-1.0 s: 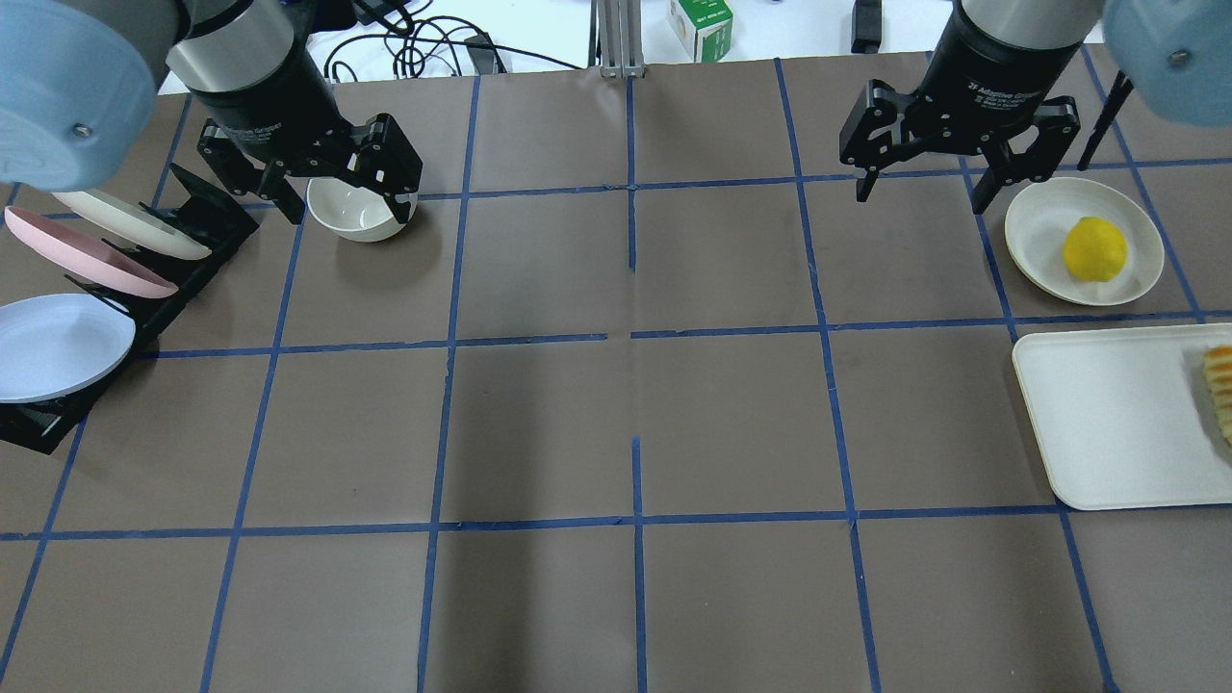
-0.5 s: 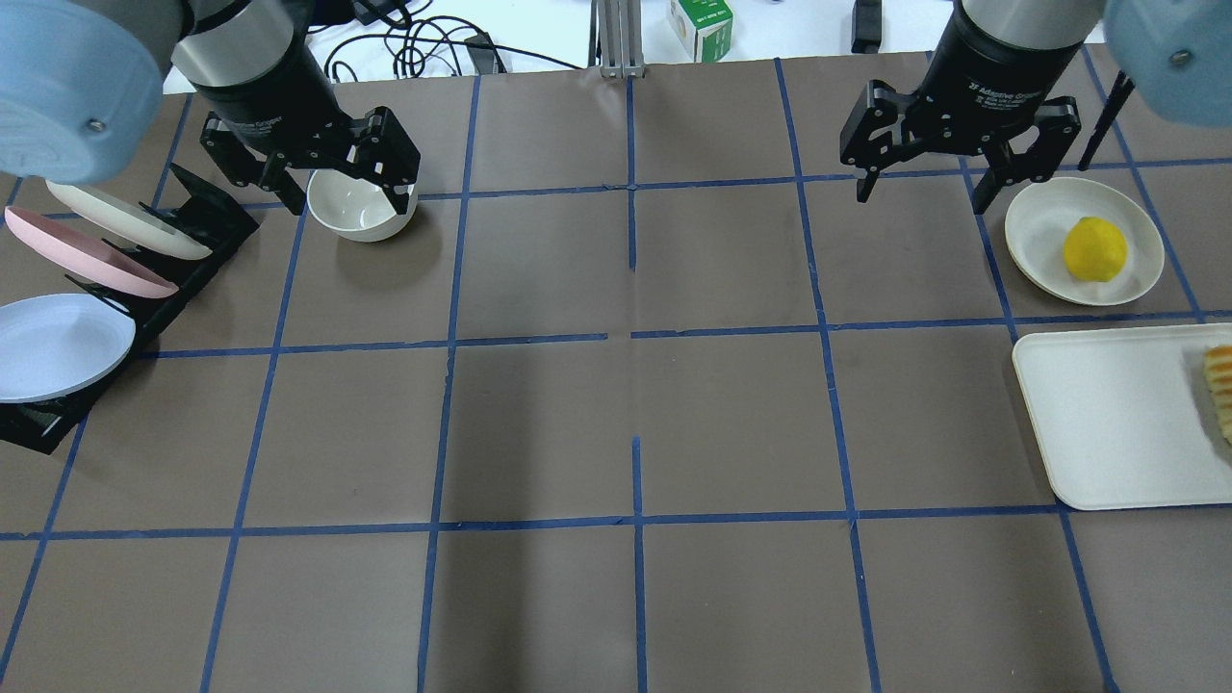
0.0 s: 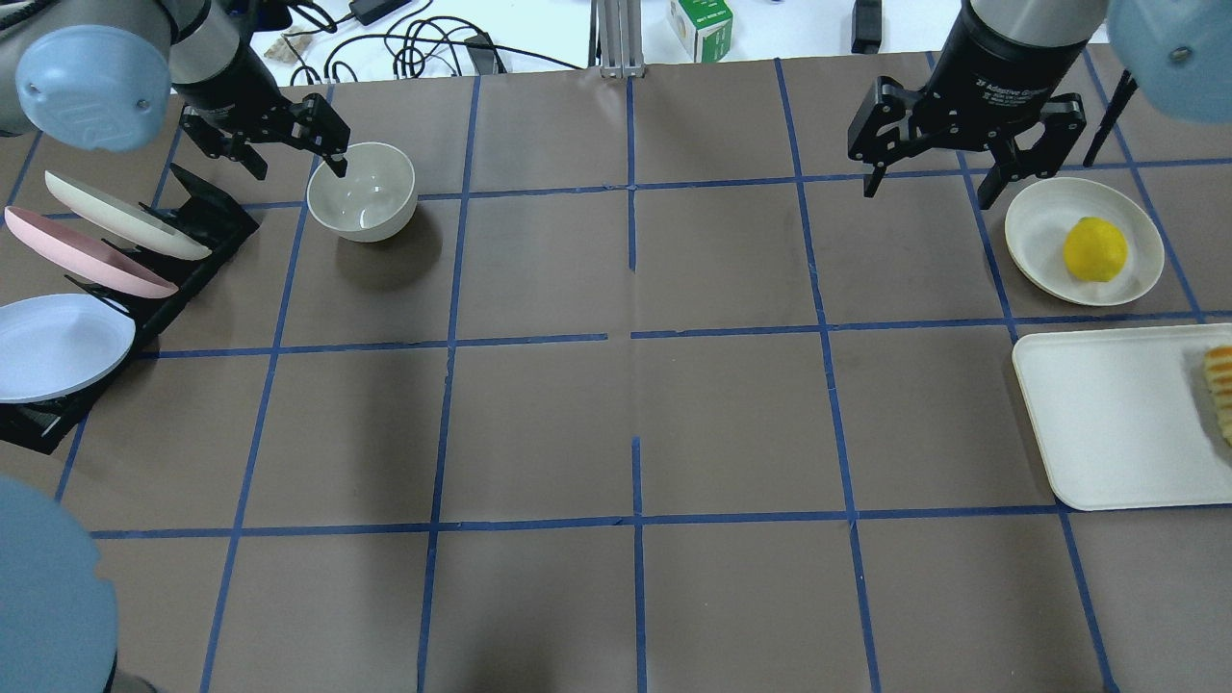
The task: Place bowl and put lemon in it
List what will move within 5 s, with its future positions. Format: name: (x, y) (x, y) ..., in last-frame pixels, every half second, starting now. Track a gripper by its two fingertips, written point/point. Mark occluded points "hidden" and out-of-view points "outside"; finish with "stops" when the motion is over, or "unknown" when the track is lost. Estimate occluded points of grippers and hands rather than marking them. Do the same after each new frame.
white bowl: (362, 193) (362, 193) (362, 193) (382, 197) (461, 214) (539, 231) (604, 252) (627, 281) (631, 297) stops
yellow lemon: (1093, 248) (1093, 248) (1093, 248) (1094, 249) (1094, 251) (1095, 253) (1095, 248) (1095, 224) (982, 197) (839, 209) (717, 240)
robot's left gripper: (269, 173)/(343, 170) (271, 185)/(334, 184) (290, 200)/(345, 198) (324, 209)/(332, 208) (336, 203)/(336, 203) (438, 214)/(438, 214) (562, 269)/(562, 269) (573, 293)/(573, 293) (576, 307)/(576, 307) (540, 278)/(589, 269) (447, 207)/(528, 198)
robot's right gripper: (870, 192)/(974, 203) (933, 171)/(1030, 191) (1024, 182)/(1108, 194) (1055, 204)/(1128, 211) (1053, 224)/(1123, 231) (1055, 242)/(1122, 249) (1066, 255)/(1111, 261) (1064, 229)/(1114, 234) (940, 199)/(995, 202) (807, 211)/(861, 214) (684, 240)/(734, 246)

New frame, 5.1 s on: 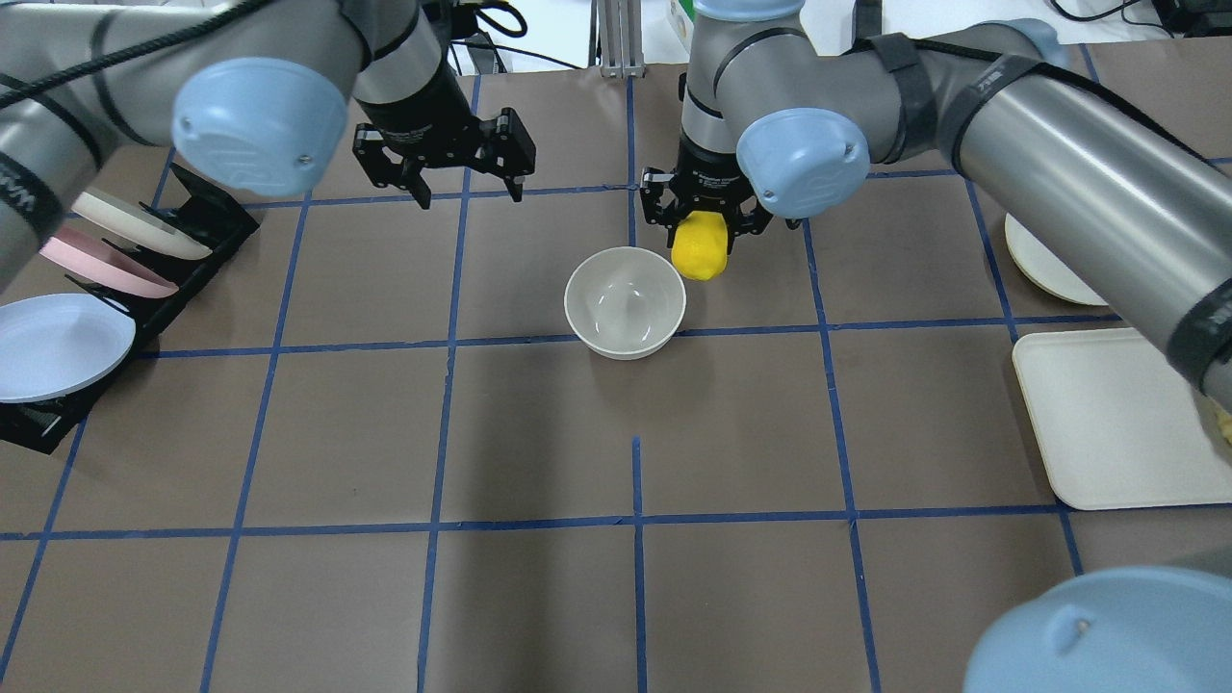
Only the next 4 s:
yellow lemon: (701, 244) (651, 269) (622, 296) (624, 310) stops
robot's left gripper: (432, 202)/(515, 194) (331, 201)/(420, 197) (304, 203)/(397, 201) (287, 212)/(382, 211) (289, 216)/(384, 215) (289, 217)/(384, 215) (288, 217)/(383, 215) (287, 213)/(383, 211) (282, 208)/(379, 206)
robot's right gripper: (674, 244)/(724, 250) (619, 267)/(667, 274) (600, 292)/(645, 298) (602, 308)/(646, 313) (606, 320)/(651, 326) (599, 311)/(665, 320) (612, 287)/(681, 295) (658, 256)/(733, 267) (787, 205)/(871, 222)

